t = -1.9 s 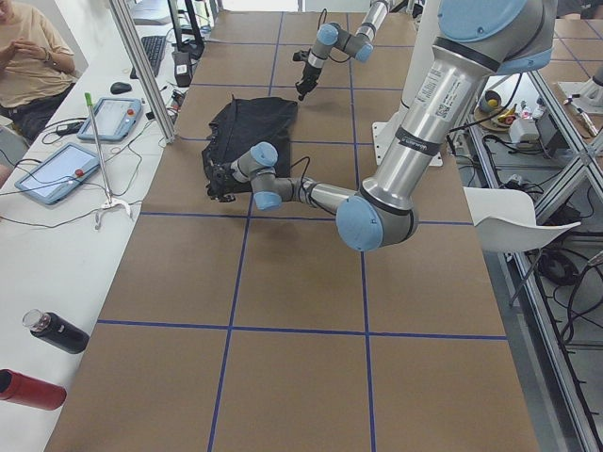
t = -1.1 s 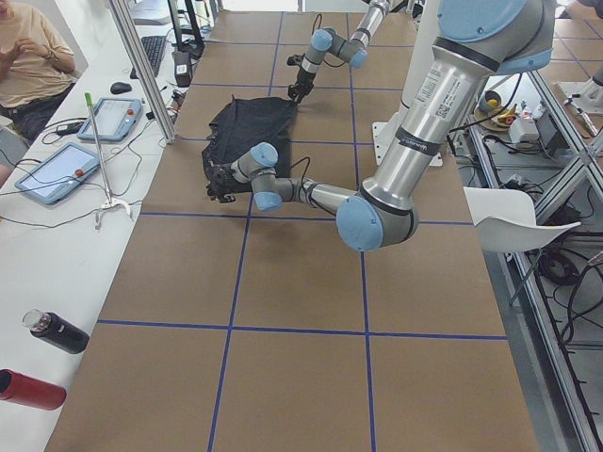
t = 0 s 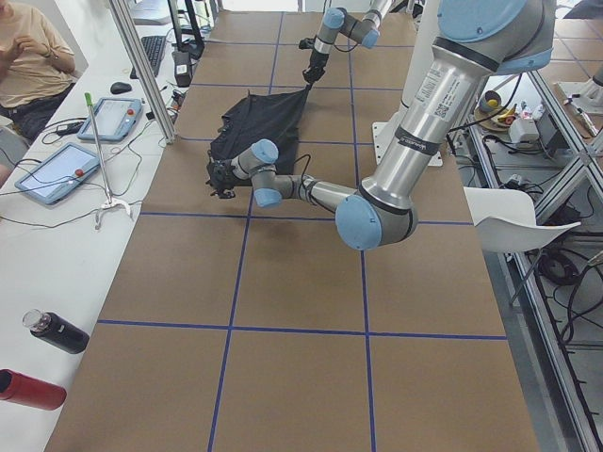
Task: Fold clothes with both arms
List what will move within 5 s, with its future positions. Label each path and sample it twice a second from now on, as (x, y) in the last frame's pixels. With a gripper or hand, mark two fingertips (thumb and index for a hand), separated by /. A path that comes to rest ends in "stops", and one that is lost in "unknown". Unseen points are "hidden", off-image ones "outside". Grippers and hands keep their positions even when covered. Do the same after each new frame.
black T-shirt: (261, 132) (283, 129) (304, 126) (309, 125) (309, 125) (309, 125) (309, 125) (309, 125) (309, 125) (304, 127) (298, 129)
robot's left gripper: (212, 194)/(208, 183) (216, 174)/(212, 163) (236, 148)/(232, 136) (267, 156)/(262, 145) (291, 173)/(286, 162) (298, 176)/(293, 166) (300, 177)/(294, 167) (302, 177)/(297, 168) (301, 176)/(298, 171) (299, 169)/(299, 169) (275, 165)/(275, 165)
robot's right gripper: (308, 90)/(308, 90) (354, 91)/(354, 91) (381, 90)/(384, 86) (353, 80)/(363, 75) (318, 70)/(332, 69) (311, 71)/(325, 69) stops

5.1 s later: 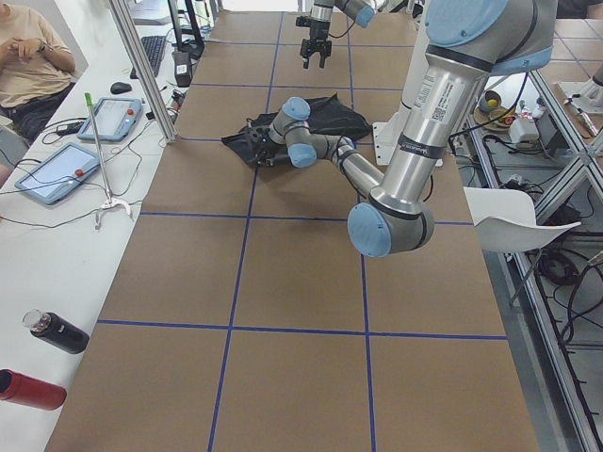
black T-shirt: (296, 130) (289, 134) (283, 138) (276, 142) stops
robot's left gripper: (259, 164)/(259, 164) (214, 154)/(214, 154) (202, 148)/(202, 146) (209, 152)/(208, 138) (224, 157)/(223, 142) (230, 159)/(229, 145) (230, 162)/(229, 148) stops
robot's right gripper: (306, 69)/(321, 69) (304, 67)/(318, 66) (301, 66)/(316, 66) (300, 71)/(313, 71) (320, 91)/(322, 84) (332, 106)/(326, 99) (334, 114)/(330, 110) (333, 120)/(329, 115) (331, 119)/(330, 118) (328, 115)/(328, 115) (333, 109)/(333, 109)

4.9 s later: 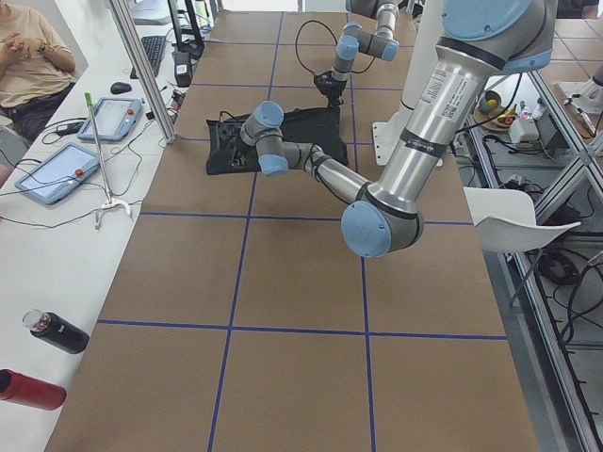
hand on the left: (18, 37)/(26, 41) (17, 35)/(26, 39) (20, 26)/(29, 31) (21, 16)/(31, 22) (19, 10)/(29, 16) (21, 8)/(32, 14) (23, 8)/(34, 13) (23, 8)/(34, 13) (31, 18)/(35, 20) (41, 31)/(37, 29) (51, 42)/(51, 40)
hand on the right: (24, 39)/(14, 44) (18, 35)/(9, 39) (23, 29)/(15, 32) (29, 24)/(22, 24) (28, 20)/(21, 19) (30, 18)/(23, 16) (31, 17)/(25, 14) (32, 17)/(25, 15) (41, 32)/(34, 32) (52, 52)/(44, 55) (58, 54)/(51, 57)
robot's left gripper: (231, 164)/(229, 149) (231, 164)/(229, 150) (231, 164)/(229, 150) (231, 164)/(229, 149) (231, 164)/(229, 149) (231, 164)/(229, 149) (231, 164)/(229, 149) (231, 163)/(229, 149) (238, 157)/(234, 142) (285, 148)/(278, 133) (325, 158)/(316, 146)

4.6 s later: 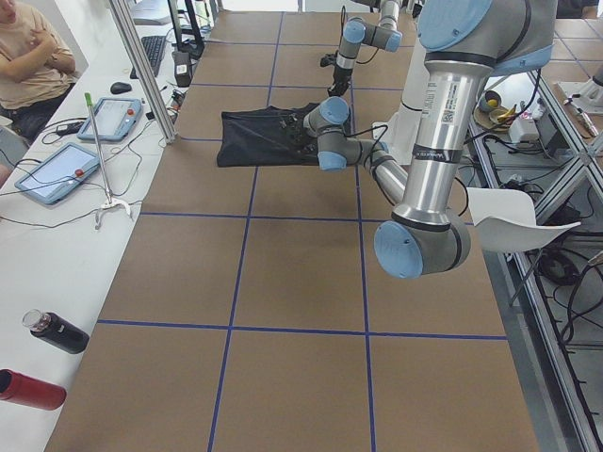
black T-shirt: (285, 137) (287, 136) (289, 136) (289, 136) (290, 135) (291, 134) (297, 131) (304, 127) (303, 127) (297, 129) (291, 132)
hand on the left: (43, 33)/(38, 30) (53, 44)/(54, 43) (62, 55)/(69, 55) (57, 56)/(63, 58) (37, 50)/(44, 54) (16, 43)/(24, 49) outside outside outside outside outside
hand on the right: (54, 56)/(46, 59) (60, 54)/(52, 57) (65, 53)/(58, 55) (60, 58)/(52, 56) (44, 56)/(36, 55) (27, 53)/(19, 53) outside outside outside outside outside
robot's left gripper: (294, 149)/(286, 134) (331, 159)/(322, 147) (351, 161)/(343, 152) (356, 164)/(349, 155) (355, 162)/(351, 156) (352, 155)/(352, 154) (357, 135)/(356, 134) (364, 107)/(363, 107) (334, 107)/(334, 107) (300, 120)/(300, 120) (274, 129)/(274, 129)
robot's right gripper: (334, 106)/(334, 105) (337, 105)/(337, 104) (337, 105)/(338, 104) (337, 105)/(338, 104) (337, 105)/(338, 104) (337, 104)/(338, 104) (344, 95)/(345, 95) (351, 79)/(352, 78) (324, 78)/(325, 78) (296, 89)/(297, 89) (277, 96)/(278, 96)

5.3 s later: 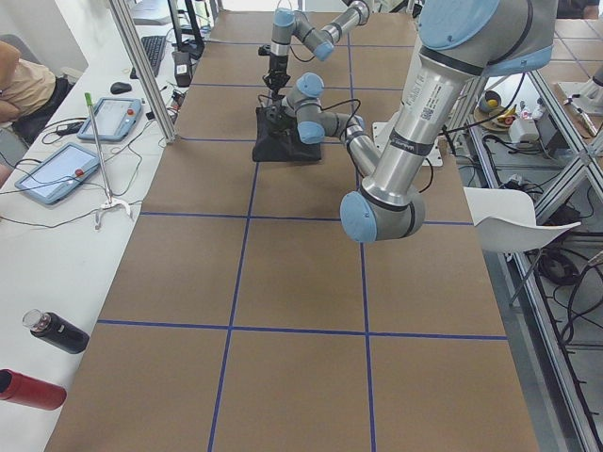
hand on the left: outside outside outside outside (13, 49)/(23, 53) (36, 61)/(45, 65) (63, 76)/(72, 80) (70, 84)/(78, 88) (77, 92)/(84, 96) (64, 100)/(72, 104) (54, 106)/(62, 110)
hand on the right: outside outside outside outside (24, 59)/(16, 56) (43, 67)/(40, 69) (63, 74)/(65, 83) outside outside outside (84, 58)/(89, 61)
robot's left gripper: (248, 142)/(248, 141) (226, 158)/(219, 142) (232, 159)/(226, 137) (242, 179)/(247, 158) (234, 229)/(250, 207) (231, 290)/(250, 263) (230, 300)/(250, 273) (225, 293)/(245, 266) stops
robot's right gripper: (255, 106)/(260, 105) (232, 94)/(248, 91) (239, 87)/(254, 83) (255, 63)/(262, 56) (271, 32)/(273, 25) (289, 14)/(288, 6) (291, 12)/(290, 4) (291, 18)/(290, 10) stops

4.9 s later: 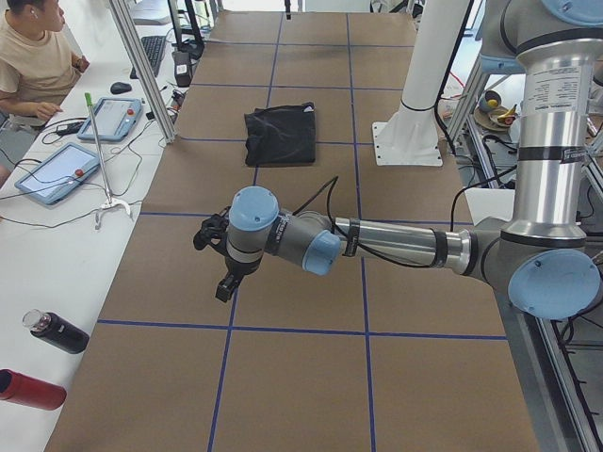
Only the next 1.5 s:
hand on the right: (81, 59)/(86, 64) (91, 54)/(99, 54) (97, 51)/(107, 47) (97, 51)/(107, 47)

